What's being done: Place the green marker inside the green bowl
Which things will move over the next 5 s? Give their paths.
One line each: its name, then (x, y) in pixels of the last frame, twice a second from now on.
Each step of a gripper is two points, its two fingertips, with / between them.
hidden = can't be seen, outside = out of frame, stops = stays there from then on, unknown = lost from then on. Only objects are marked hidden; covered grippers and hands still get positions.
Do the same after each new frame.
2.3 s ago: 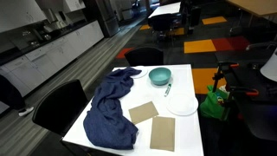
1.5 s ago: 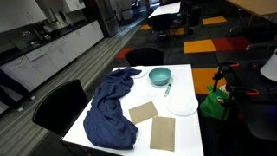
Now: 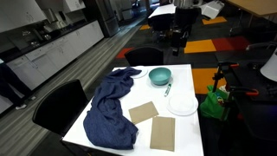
gripper: (182, 47)/(174, 55) (181, 59)/(171, 66) (183, 65)/(172, 72) (183, 66)/(170, 72) (178, 72)/(164, 74) (178, 77)/(164, 78) (177, 81)/(163, 81) (175, 83)/(162, 83) (174, 85)/(162, 85) (172, 87)/(161, 86) (171, 87)/(161, 87)

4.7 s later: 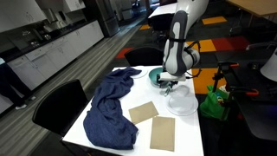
green and white marker: (168, 90) (168, 90) (167, 90) (163, 91) (159, 90) (155, 77) (156, 67) (160, 65) (161, 65) (161, 69) (161, 74)
gripper: (171, 87)/(161, 86) (170, 88)/(162, 88) (167, 90)/(164, 90) (164, 91)/(161, 91) (159, 88)/(156, 88) (155, 77)/(153, 76) (156, 67)/(153, 66) (162, 66)/(160, 66) (163, 66)/(160, 66) (162, 70)/(159, 69) (162, 73)/(159, 72)

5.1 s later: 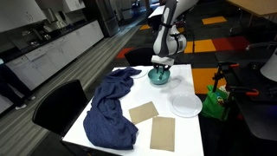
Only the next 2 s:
gripper: (163, 73)/(158, 72) (164, 71)/(153, 69) (162, 65)/(150, 62) (166, 59)/(152, 58) (177, 54)/(162, 55)

